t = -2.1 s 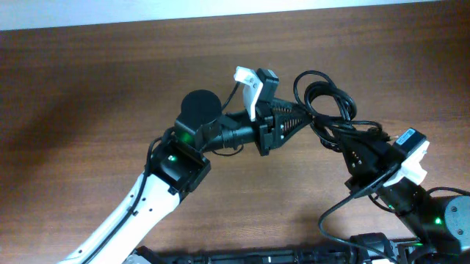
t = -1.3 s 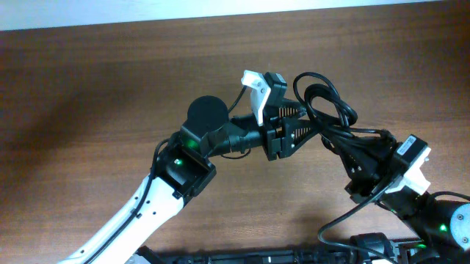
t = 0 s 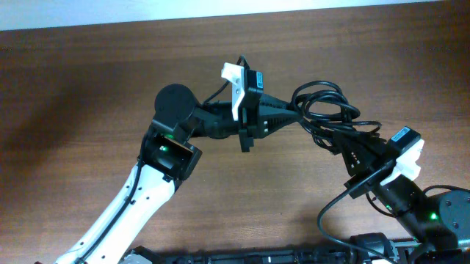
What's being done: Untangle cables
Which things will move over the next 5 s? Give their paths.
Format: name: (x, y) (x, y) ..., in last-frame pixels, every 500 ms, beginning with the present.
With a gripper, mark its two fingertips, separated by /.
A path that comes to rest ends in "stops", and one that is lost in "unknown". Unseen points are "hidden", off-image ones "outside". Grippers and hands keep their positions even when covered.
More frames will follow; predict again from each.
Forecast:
tangled black cable bundle: (333, 117) (328, 119) (338, 115) (342, 113) (336, 113) (331, 115) (332, 117) (334, 118) (336, 119) (328, 124) (313, 132)
robot's left gripper: (301, 114)/(301, 114) (278, 114)/(278, 114) (273, 86)/(271, 138) (280, 92)/(281, 136) (303, 104)/(312, 143) (310, 102)/(317, 133) (314, 100)/(322, 132) (321, 100)/(328, 130) (329, 118)/(330, 124) (312, 107)/(313, 110) (296, 123)/(296, 126)
robot's right gripper: (338, 129)/(339, 128) (343, 127)/(344, 127) (347, 125)/(348, 124) (347, 123)/(347, 123) (343, 125)/(343, 124) (335, 130)/(336, 130) (333, 132)/(333, 132) (332, 133)/(333, 133) (330, 134)/(334, 131) (325, 138)/(339, 126) (323, 141)/(343, 123)

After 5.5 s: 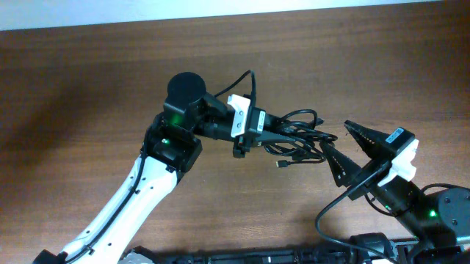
tangled black cable bundle: (300, 139) (302, 145) (303, 146) (307, 143) (311, 142) (312, 142) (311, 138) (293, 117) (298, 130) (302, 139) (303, 144)
robot's left gripper: (295, 136)/(295, 139) (304, 144)/(304, 147) (305, 131)/(303, 146) (303, 127)/(301, 144) (303, 126)/(300, 146) (311, 137)/(307, 157) (312, 143)/(312, 146) (288, 116)/(288, 119) (293, 132)/(293, 135) (295, 139)/(294, 143) (299, 153)/(298, 158)
robot's right gripper: (322, 141)/(343, 123) (322, 142)/(331, 133) (328, 137)/(328, 137) (334, 133)/(334, 133) (338, 128)/(338, 128) (339, 126)/(339, 126) (334, 130)/(343, 123) (327, 136)/(348, 120) (327, 136)/(352, 118) (321, 143)/(350, 121) (321, 144)/(334, 132)

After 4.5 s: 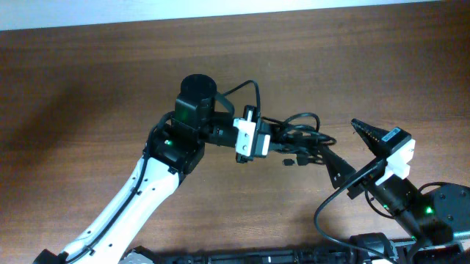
tangled black cable bundle: (302, 140) (303, 145) (308, 143) (315, 140) (317, 141) (320, 142) (321, 143) (321, 146) (321, 135) (321, 124) (321, 121)
robot's left gripper: (295, 141)/(294, 144) (300, 153)/(298, 158) (308, 131)/(293, 180) (304, 132)/(291, 181) (301, 133)/(291, 181) (312, 153)/(299, 191) (312, 158)/(303, 182) (315, 157)/(303, 189) (310, 168)/(310, 170) (288, 129)/(288, 131) (275, 113)/(275, 114)
robot's right gripper: (320, 143)/(350, 121) (322, 144)/(332, 134) (334, 132)/(334, 132) (340, 126)/(340, 125) (344, 123)/(344, 123) (342, 124)/(342, 123) (339, 126)/(339, 126) (340, 126)/(340, 126) (337, 128)/(337, 128) (349, 121)/(349, 121) (359, 120)/(359, 120)

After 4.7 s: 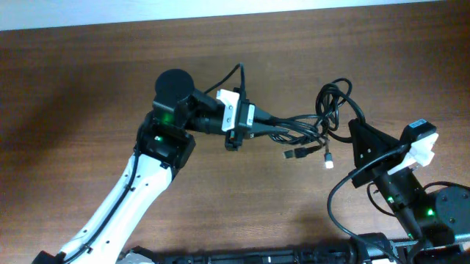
tangled black cable bundle: (321, 123) (320, 120) (320, 116) (319, 113) (311, 116) (303, 118) (296, 122) (298, 129) (298, 135) (299, 137) (302, 134)
robot's left gripper: (287, 127)/(287, 128) (275, 113)/(275, 114) (261, 100)/(261, 101) (258, 89)/(258, 90) (258, 101)/(258, 102) (256, 127)/(256, 128) (270, 142)/(270, 143) (276, 149)/(276, 150) (277, 150)/(276, 151) (278, 152)/(277, 153) (281, 155)/(280, 156)
robot's right gripper: (353, 120)/(353, 120) (360, 120)/(360, 120) (380, 124)/(380, 124) (385, 124)/(385, 124) (382, 117)/(392, 123) (347, 123)/(378, 119) (324, 124)/(358, 106) (317, 99)/(323, 94) (315, 96)/(322, 90) (312, 102)/(322, 91) (317, 96)/(317, 96)

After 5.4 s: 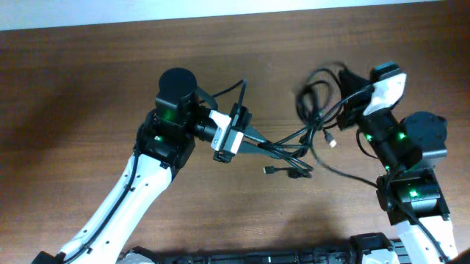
tangled black cable bundle: (305, 126) (306, 132) (305, 135) (304, 132) (305, 137) (304, 130) (300, 127) (301, 136) (299, 133) (295, 119) (298, 118)
robot's left gripper: (281, 154)/(280, 155) (280, 156)/(280, 157) (281, 155)/(280, 156) (280, 145)/(280, 146) (278, 152)/(277, 153) (278, 152)/(277, 153) (278, 153)/(277, 154) (278, 153)/(277, 154) (278, 139)/(278, 140) (278, 131)/(278, 132) (279, 132)/(278, 134)
robot's right gripper: (343, 71)/(343, 71) (350, 64)/(365, 65) (326, 81)/(362, 76) (315, 95)/(351, 82) (328, 93)/(328, 92) (332, 81)/(332, 80) (334, 74)/(334, 74) (330, 71)/(354, 77) (329, 79)/(357, 83) (323, 95)/(354, 86) (314, 109)/(345, 94)

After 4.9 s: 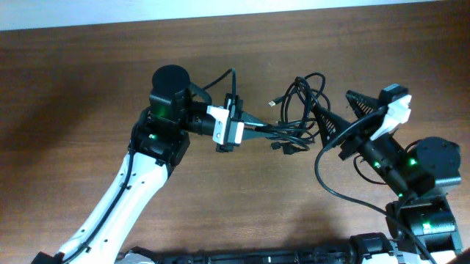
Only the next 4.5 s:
tangled black cable bundle: (298, 117) (299, 125) (297, 128) (310, 136) (320, 136) (313, 131) (305, 126) (293, 128) (289, 125) (297, 140)
robot's left gripper: (279, 133)/(278, 134) (276, 143)/(276, 144) (275, 147)/(275, 148) (278, 151)/(277, 152) (272, 143)/(272, 145) (258, 129)/(258, 130) (263, 135)/(263, 136) (264, 137)/(264, 138) (259, 133)/(259, 135) (270, 146)/(270, 147)
robot's right gripper: (316, 106)/(346, 93) (318, 107)/(341, 94) (323, 101)/(342, 91) (356, 94)/(373, 99) (375, 102)/(394, 111) (374, 101)/(396, 113) (354, 92)/(384, 98) (314, 116)/(344, 94) (329, 109)/(360, 90) (329, 98)/(350, 82)

